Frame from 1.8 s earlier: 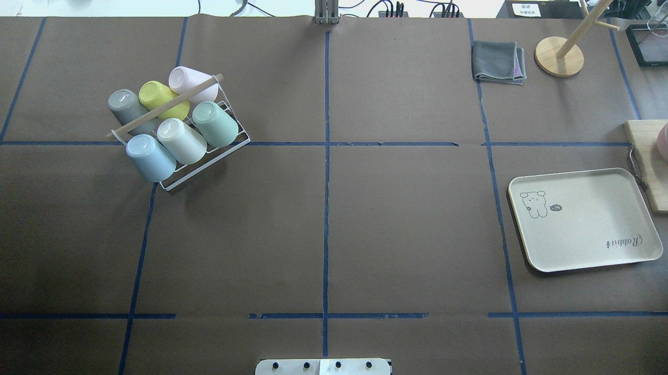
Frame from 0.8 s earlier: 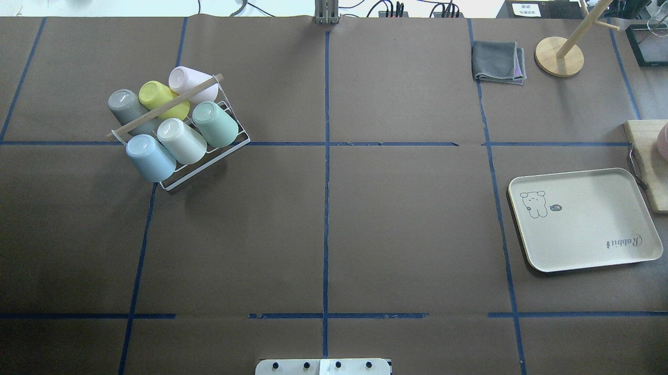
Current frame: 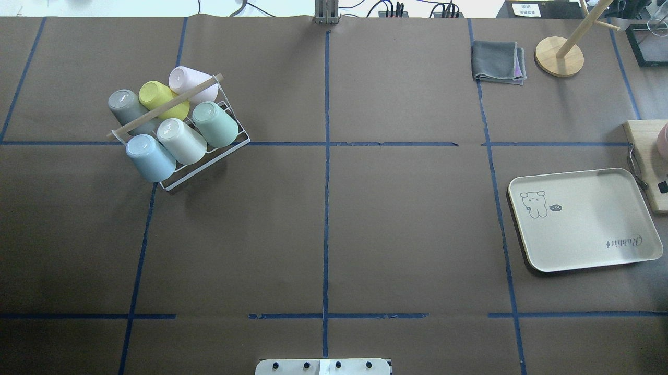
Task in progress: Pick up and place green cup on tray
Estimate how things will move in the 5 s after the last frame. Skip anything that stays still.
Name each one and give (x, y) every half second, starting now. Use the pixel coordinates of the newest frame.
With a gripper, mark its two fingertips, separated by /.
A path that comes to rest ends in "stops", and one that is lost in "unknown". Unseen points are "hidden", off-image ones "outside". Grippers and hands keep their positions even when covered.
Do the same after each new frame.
beige rabbit tray: (584, 220) (584, 220) (584, 220) (584, 220) (584, 220) (584, 220) (583, 219) (553, 210) (504, 200) (409, 206) (342, 219)
robot's right gripper: (661, 189)/outside (643, 205)/outside (640, 213)/(667, 212) (640, 220)/(664, 218) (640, 222)/(661, 221) (644, 224)/(656, 223) (647, 224)/(652, 224) (632, 213)/(633, 213) (577, 202)/(579, 202) (477, 211)/(479, 211) (410, 226)/(412, 226)

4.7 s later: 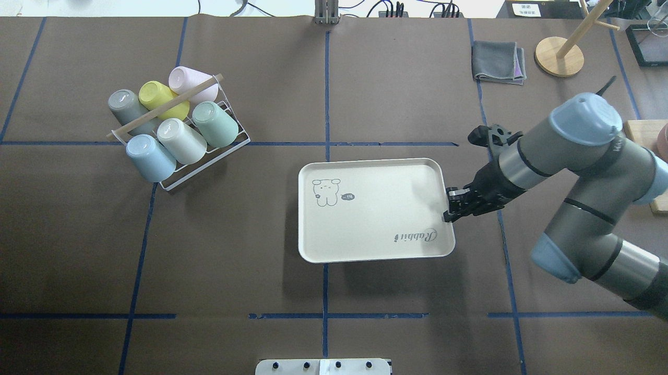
beige rabbit tray: (376, 210) (332, 222) (327, 226) stops
robot's left gripper: outside outside outside outside outside outside (43, 102)/(75, 141) (115, 115)/(140, 156) (156, 124)/(171, 159) (164, 112)/(174, 160) (181, 90)/(180, 139)
robot's right gripper: (448, 217)/(450, 218) (401, 233)/(403, 233) (393, 242)/(395, 242) (389, 228)/(408, 232) (438, 165)/(475, 180) (515, 145)/(551, 156) (540, 146)/(577, 157) (571, 147)/(607, 156) (607, 150)/(645, 155) (617, 154)/(656, 159) (626, 160)/(666, 166)

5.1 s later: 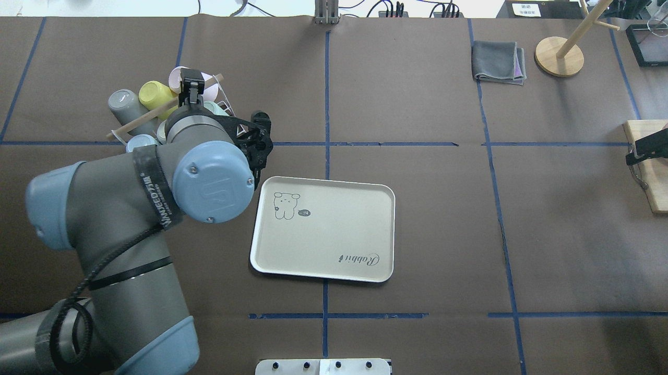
robot's left gripper: (188, 87)/(185, 137) (223, 89)/(208, 131) (236, 93)/(210, 127) (253, 93)/(223, 123) (248, 103)/(219, 133) (243, 110)/(215, 139) (242, 112)/(213, 141) (238, 111)/(211, 140) (232, 105)/(206, 134) (229, 105)/(203, 134) (224, 107)/(204, 128)
robot's right gripper: (628, 162)/outside (644, 166)/outside (658, 167)/outside stops

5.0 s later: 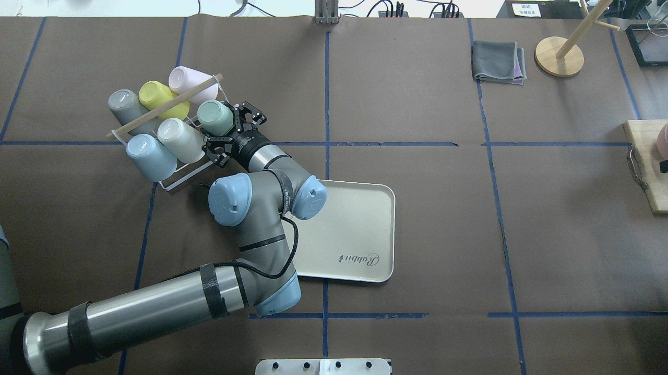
green cup: (216, 118) (213, 103) (193, 87) (212, 97) (249, 114) (289, 134) (310, 167) (314, 193) (322, 202) (326, 202) (330, 202)
robot's left gripper: (224, 107)/(204, 129) (223, 95)/(204, 116) (204, 78)/(184, 101) (214, 77)/(203, 109) (253, 101)/(264, 134) (293, 123)/(313, 149) (304, 155)/(325, 177) (308, 183)/(328, 204) (317, 191)/(337, 211) (323, 192)/(343, 212) (325, 191)/(348, 213)
robot's right gripper: (662, 169)/outside (660, 169)/outside (660, 168)/outside (660, 167)/outside (665, 165)/outside outside stops

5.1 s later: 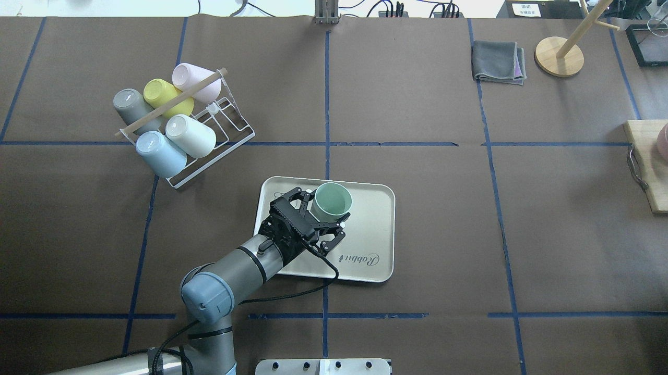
robot's left gripper: (324, 190)/(347, 214) (323, 190)/(347, 213) (320, 190)/(345, 215) (319, 185)/(345, 214) (321, 165)/(351, 199) (299, 121)/(333, 156) (221, 77)/(262, 103) (77, 87)/(122, 107) outside outside outside

